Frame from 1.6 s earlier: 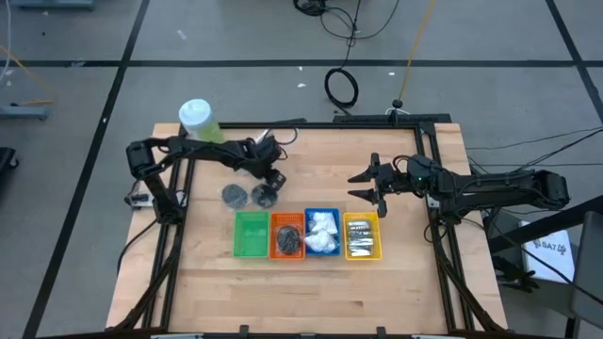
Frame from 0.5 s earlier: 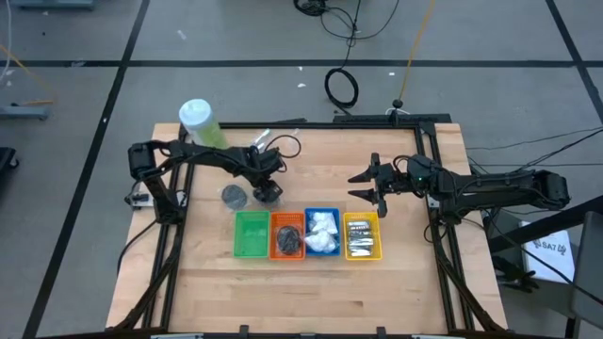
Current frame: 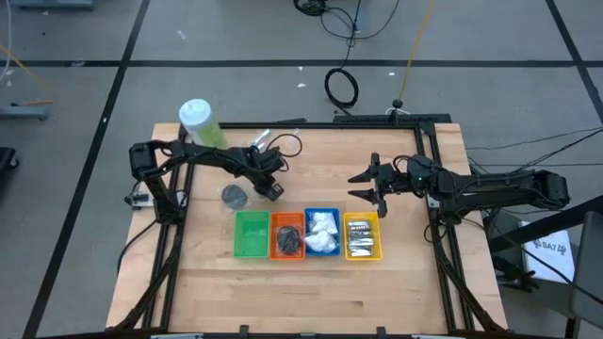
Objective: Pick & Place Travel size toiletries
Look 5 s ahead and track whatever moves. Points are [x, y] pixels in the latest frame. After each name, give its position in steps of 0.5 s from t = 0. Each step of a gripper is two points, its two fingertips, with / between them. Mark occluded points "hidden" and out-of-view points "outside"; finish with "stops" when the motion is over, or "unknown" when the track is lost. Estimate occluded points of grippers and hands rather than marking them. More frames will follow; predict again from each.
dark round pad in clear wrapper: [264, 192] [271, 187] [279, 192] [284, 223] [288, 240] [289, 238] stops
robot's left gripper: [270, 185]/[270, 185] [273, 174]/[273, 174] [277, 176]/[277, 176] [284, 216]/[284, 216] [289, 233]/[289, 233] [292, 219]/[292, 226] [256, 188]/[260, 198] [216, 183]/[227, 188] [215, 190]/[226, 193] [225, 179]/[237, 184] [233, 182]/[245, 186]

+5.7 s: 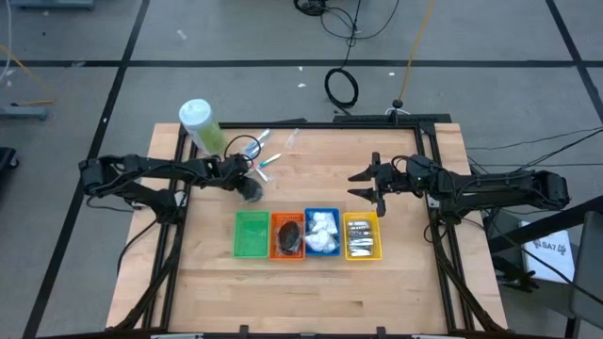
gray round pad in clear wrapper: [251, 190] [253, 190] [255, 188] [263, 185] [276, 206] [280, 218] [284, 230] [285, 235] stops
robot's left gripper: [239, 186]/[245, 189] [242, 187]/[242, 187] [246, 177]/[246, 177] [257, 173]/[257, 173] [268, 202]/[268, 202] [280, 226]/[280, 226] [282, 219]/[283, 219] [284, 209]/[287, 214] [274, 169]/[280, 175] [242, 158]/[251, 160] [242, 154]/[251, 156]

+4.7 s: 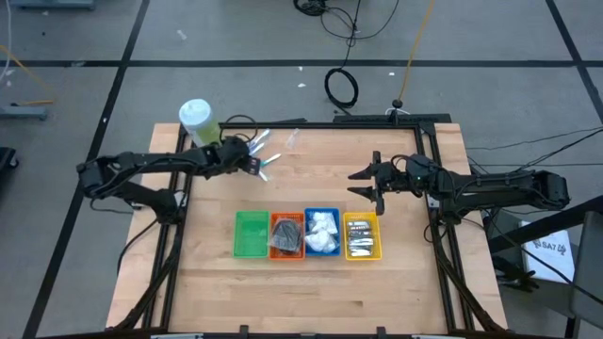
wrapped orange and white toothbrush: [255, 167] [255, 167] [252, 169] [249, 173] [251, 174] [254, 174] [254, 173] [254, 171] [254, 173] [253, 202] [253, 226]
robot's left gripper: [241, 157]/[251, 159] [242, 157]/[251, 158] [243, 160]/[252, 162] [249, 162]/[251, 163] [251, 165]/[260, 167] [250, 156]/[262, 159] [252, 156]/[260, 158] [254, 158]/[257, 159] [261, 153]/[263, 154] [259, 190]/[261, 191] [254, 205]/[256, 206]

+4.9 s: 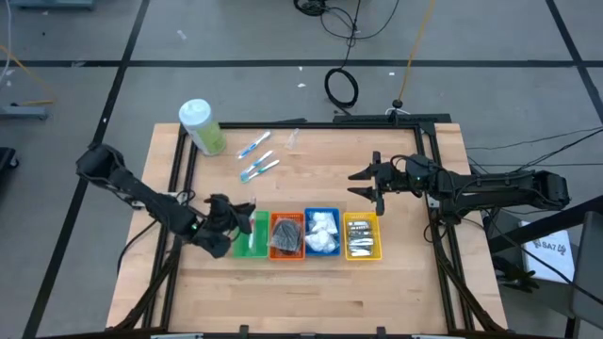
wrapped teal and white toothbrush: [260, 171] [260, 171] [260, 171] [260, 171] [260, 171] [260, 171] [261, 173] [261, 168] [256, 165] [242, 184] [245, 206]
robot's left gripper: [253, 204]/[256, 204] [255, 208]/[260, 210] [252, 203]/[263, 209] [241, 171]/[253, 180] [257, 166]/[267, 176] [259, 165]/[267, 174] [260, 177]/[264, 182] [264, 177]/[265, 178] [264, 159]/[265, 159] [252, 181]/[253, 182] [248, 205]/[248, 205]

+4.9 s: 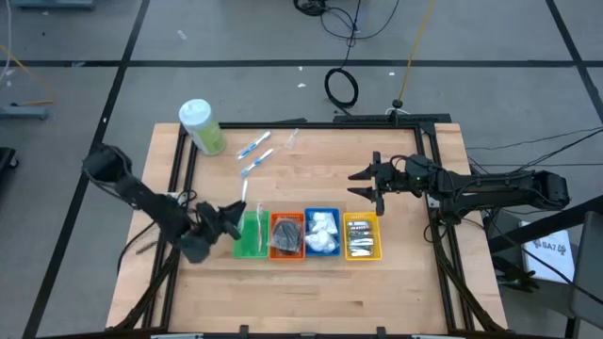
wrapped teal and white toothbrush: [243, 204] [252, 215] [252, 234] stops
wrapped blue and white toothbrush: [257, 162] [257, 162] [257, 162] [257, 162] [257, 162] [257, 162] [258, 160] [258, 160] [262, 170] [255, 195] [256, 213]
robot's left gripper: [245, 202]/[246, 202] [254, 210]/[256, 212] [250, 204]/[260, 214] [246, 159]/[257, 168] [239, 159]/[251, 165] [240, 167]/[251, 173] [242, 170]/[250, 176] [250, 172]/[251, 173] [257, 186]/[258, 187] [243, 206]/[244, 206] [248, 231]/[249, 232]

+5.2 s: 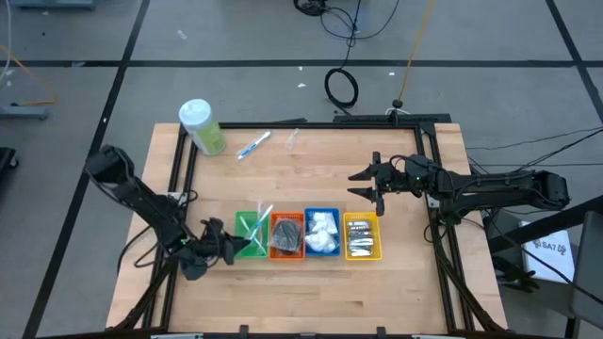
wrapped blue and white toothbrush: [254, 144] [254, 144] [254, 144] [254, 144] [254, 144] [254, 144] [254, 144] [258, 144] [268, 141] [255, 180] [249, 212]
robot's left gripper: [250, 241]/[251, 242] [249, 237]/[253, 243] [251, 228]/[256, 237] [245, 170]/[254, 178] [240, 145]/[251, 151] [249, 135]/[260, 142] [250, 140]/[260, 147] [255, 149]/[259, 152] [267, 144]/[267, 144] [258, 190]/[258, 190] [249, 211]/[249, 212]

